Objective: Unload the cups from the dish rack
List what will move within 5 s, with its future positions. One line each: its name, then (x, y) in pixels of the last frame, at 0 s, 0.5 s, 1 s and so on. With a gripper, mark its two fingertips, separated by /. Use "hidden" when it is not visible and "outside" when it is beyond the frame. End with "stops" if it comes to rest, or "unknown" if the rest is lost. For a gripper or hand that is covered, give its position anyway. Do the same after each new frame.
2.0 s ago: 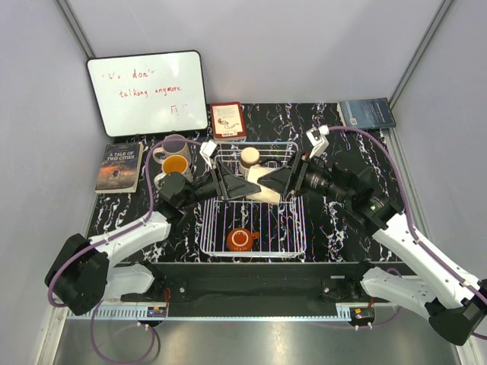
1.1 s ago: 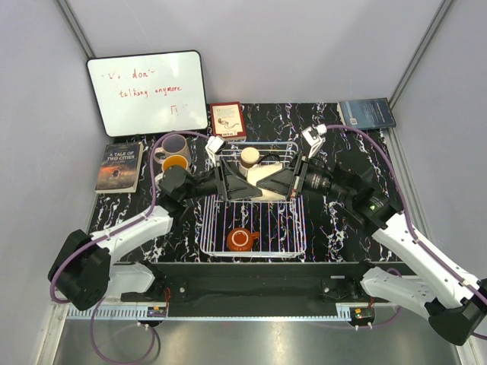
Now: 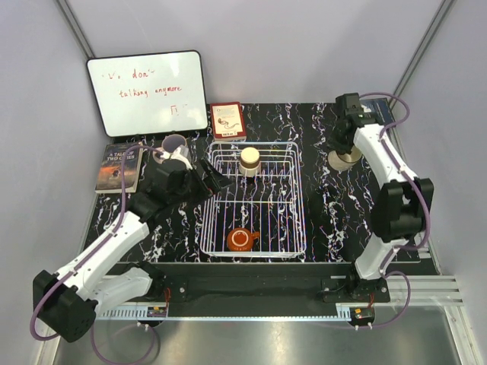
large cream mug: (344, 158) (353, 156) (354, 163) (352, 164) (352, 164) hidden hidden hidden hidden hidden (352, 164)
cream cup with brown band: (250, 162) (250, 162) (250, 162) (250, 162) (250, 162) (250, 162) (249, 162) (247, 161) (246, 153) (250, 147) (253, 172)
robot's left gripper: (213, 194)/(231, 182) (201, 195)/(222, 184) (198, 192)/(221, 182) (198, 192)/(222, 183) (207, 176)/(233, 172) (230, 159)/(256, 159) (237, 162)/(261, 163) (239, 160)/(256, 160) (237, 147)/(257, 147) (236, 155)/(252, 156) (251, 168)/(250, 166)
robot's right gripper: (332, 151)/(334, 152) (342, 153)/(344, 154) (345, 159)/(346, 160) (337, 152)/(350, 161) (317, 114)/(338, 128) (307, 155)/(327, 164) (305, 166)/(325, 175) (303, 168)/(322, 177) (304, 165)/(324, 174) (300, 153)/(319, 162) (287, 150)/(294, 159)

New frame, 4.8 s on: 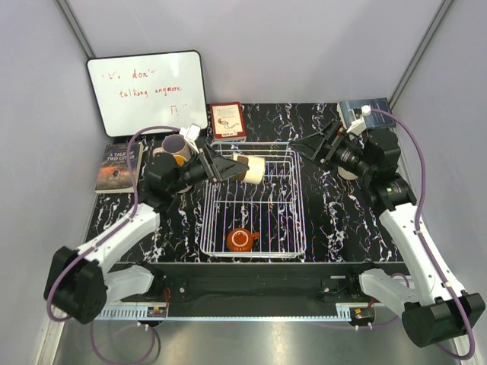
cream cup with brown band: (250, 169) (259, 176) (262, 169) (267, 167) (273, 171) (282, 171) (337, 185) (349, 199) (350, 191) stops
robot's left gripper: (244, 167)/(248, 166) (255, 174)/(257, 173) (256, 167)/(259, 165) (264, 166)/(266, 165) (269, 170)/(270, 169) (266, 172)/(272, 169) (235, 187)/(251, 179) (221, 192)/(241, 186) (217, 191)/(238, 186) stops
robot's right gripper: (290, 144)/(300, 152) (282, 154)/(286, 161) (278, 157)/(282, 163) (272, 157)/(276, 164) (270, 159)/(270, 159) (281, 162)/(281, 162) (333, 173)/(333, 173) (343, 192)/(343, 192) (346, 183)/(346, 183) (344, 182)/(345, 182) (337, 174)/(351, 180)

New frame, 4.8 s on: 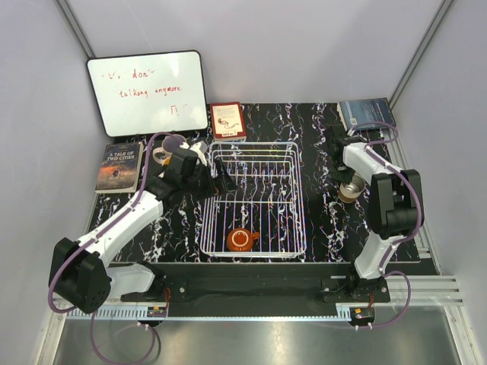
red-orange mug: (241, 240) (241, 240) (241, 240) (241, 240) (241, 240) (241, 241) (240, 243) (240, 244) (241, 232) (240, 203) (251, 192)
robot's left gripper: (216, 193)/(237, 187) (213, 193)/(235, 188) (211, 211)/(238, 214) (226, 223)/(250, 237) (231, 224)/(252, 242) (242, 223)/(260, 244) (253, 234)/(258, 242) (256, 239)/(257, 240) (265, 221)/(266, 222) (252, 186)/(254, 187) (257, 171)/(258, 171)
robot's right gripper: (339, 181)/(347, 184) (326, 164)/(348, 174) (299, 169)/(325, 178) (289, 184)/(315, 190) (289, 187)/(314, 192) (290, 189)/(315, 195) (291, 190)/(316, 195) (294, 186)/(319, 192) (296, 177)/(321, 183) (298, 171)/(325, 178) (296, 176)/(321, 181)

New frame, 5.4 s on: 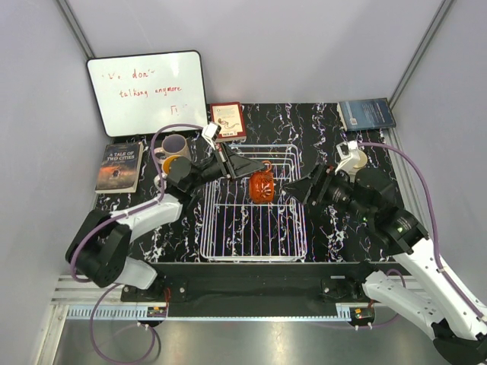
red-orange mug: (261, 186) (263, 188) (269, 188) (274, 186) (283, 189) (319, 169) (339, 187) (344, 218) (347, 227) stops
robot's left gripper: (264, 164)/(264, 164) (267, 167)/(267, 166) (274, 167)/(273, 167) (278, 163)/(278, 164) (283, 165)/(282, 161) (234, 166)/(248, 154) (223, 180)/(241, 170) (223, 188)/(242, 178) (221, 191)/(241, 182) stops
robot's right gripper: (283, 186)/(298, 187) (272, 188)/(282, 186) (266, 187)/(269, 187) (270, 185)/(270, 185) (271, 194)/(271, 194) (315, 163)/(315, 163) (328, 182)/(328, 182) (332, 213)/(332, 213) (337, 221)/(337, 221) stops

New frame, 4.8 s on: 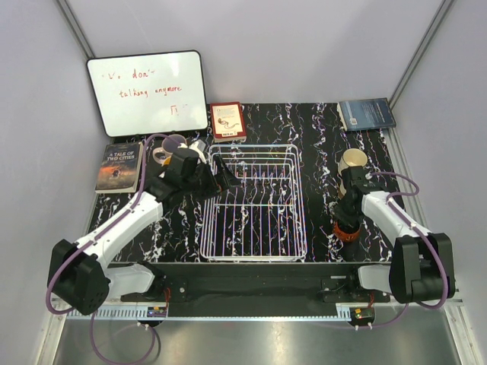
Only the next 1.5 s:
robot's left gripper: (220, 192)/(240, 183) (220, 193)/(240, 184) (218, 190)/(239, 182) (216, 193)/(243, 196)
robot's right gripper: (337, 222)/(338, 222) (334, 216)/(342, 223) (328, 190)/(343, 204) (304, 164)/(328, 171)

